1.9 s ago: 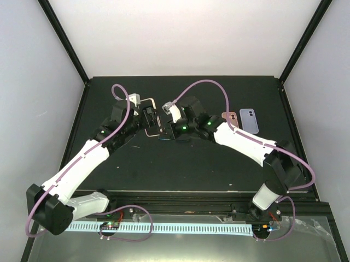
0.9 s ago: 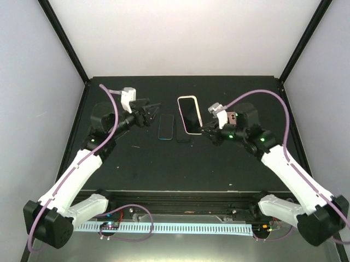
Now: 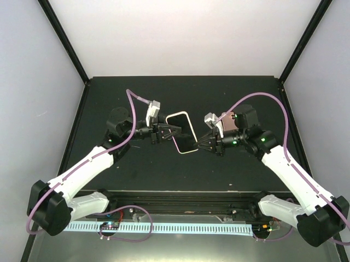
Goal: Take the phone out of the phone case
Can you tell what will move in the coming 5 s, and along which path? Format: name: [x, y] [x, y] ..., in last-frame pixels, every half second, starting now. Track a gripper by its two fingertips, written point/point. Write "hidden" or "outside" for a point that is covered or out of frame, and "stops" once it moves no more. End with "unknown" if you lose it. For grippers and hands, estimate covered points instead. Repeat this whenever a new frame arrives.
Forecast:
magenta phone with black screen: [182, 133] [182, 133] [183, 134] [183, 139] [183, 144] stops
cream phone case: [182, 133] [182, 133] [183, 134] [183, 139] [183, 144] stops
left gripper: [182, 129]/[179, 133] [182, 128]/[179, 132] [182, 129]/[179, 133] [182, 134]/[179, 137] [182, 139]/[180, 142] stops
right gripper: [194, 144]/[196, 147] [195, 144]/[197, 147] [197, 143]/[197, 149] [200, 146]/[200, 156] [199, 152]/[198, 161] [197, 155]/[195, 164] [197, 156]/[195, 165] [197, 157]/[195, 164] [197, 155]/[197, 162] [199, 152]/[198, 159] [203, 148]/[202, 157]

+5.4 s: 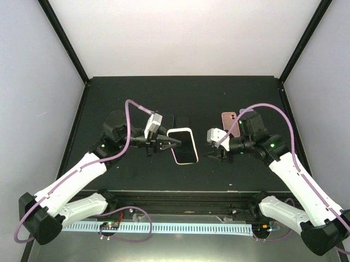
magenta phone with black screen: [183, 146] [182, 145] [182, 145] [183, 145] [183, 145] [183, 138] [182, 128] [181, 119] [182, 114] [183, 118] [188, 125]
cream phone case: [183, 146] [182, 145] [182, 145] [183, 145] [183, 145] [183, 138] [182, 128] [181, 119] [182, 114] [183, 118] [188, 125]
left gripper: [182, 142]/[179, 145] [181, 142]/[179, 145] [182, 142]/[180, 145] [182, 141]/[180, 144] [183, 141]/[180, 144] [183, 135]/[180, 138] [182, 125]/[179, 128] [181, 115]/[178, 119] [181, 109]/[179, 114] [184, 115]/[182, 118] [188, 125]/[185, 129]
right gripper: [206, 146]/[205, 155] [202, 149]/[200, 158] [200, 152]/[197, 160] [198, 154]/[195, 162] [198, 154]/[195, 161] [197, 143]/[195, 151] [197, 130]/[195, 139] [197, 121]/[196, 130] [197, 115]/[196, 123] [196, 119]/[196, 125] [197, 129]/[198, 133]

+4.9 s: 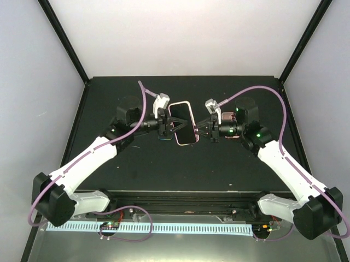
magenta phone with black screen: [184, 123] [203, 131] [210, 141] [208, 140] [207, 142] [206, 141] [205, 139] [206, 137] [206, 136] [196, 133] [175, 128]
cream phone case: [184, 123] [203, 131] [211, 141] [209, 140] [208, 142] [207, 141] [207, 139] [208, 137] [210, 136] [215, 131] [217, 126]
left gripper: [188, 122]/[185, 126] [189, 137]/[187, 140] [199, 144]/[201, 148] [207, 145]/[211, 147] [204, 144]/[209, 146] [203, 143]/[208, 145] [202, 142]/[207, 144] [203, 141]/[207, 143] [203, 139]/[207, 141] [193, 136]/[197, 138] [172, 130]/[176, 132]
right gripper: [194, 127]/[195, 132] [209, 134]/[211, 139] [216, 144]/[217, 149] [215, 141]/[215, 146] [214, 140]/[214, 145] [213, 140]/[214, 145] [213, 139]/[214, 144] [213, 139]/[214, 143] [214, 139]/[214, 143] [219, 135]/[220, 140] [221, 131]/[223, 135]

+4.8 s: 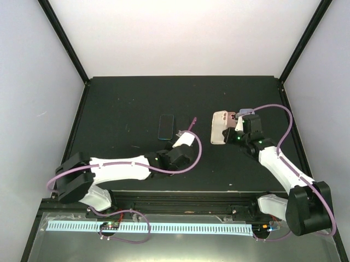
magenta phone with black screen: [189, 132] [159, 123] [146, 123] [146, 125] stops
cream phone case: [219, 128] [214, 124] [212, 124] [211, 124] [211, 125] [211, 125] [211, 120] [209, 108] [210, 110] [209, 119] [208, 128]
left gripper: [186, 134]/[190, 136] [156, 126]/[160, 127] [145, 127]/[149, 128] [143, 129]/[147, 132] [142, 130]/[145, 133] [140, 128]/[145, 134] [142, 130]/[148, 133] [150, 131]/[152, 136] [147, 134]/[148, 139] stops
right gripper: [223, 132]/[224, 137] [218, 129]/[221, 134] [216, 129]/[219, 133] [216, 129]/[218, 134] [215, 130]/[218, 134] [216, 130]/[219, 134] [217, 125]/[220, 129] [216, 113]/[219, 117] [215, 112]/[218, 116] [214, 119]/[216, 122] [215, 124]/[218, 127]

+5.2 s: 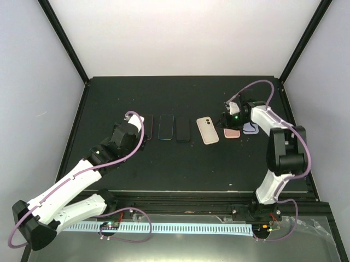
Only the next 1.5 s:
right gripper: [217, 123]/[219, 127] [225, 111]/[232, 123] [230, 109]/[235, 123] [234, 107]/[236, 123]

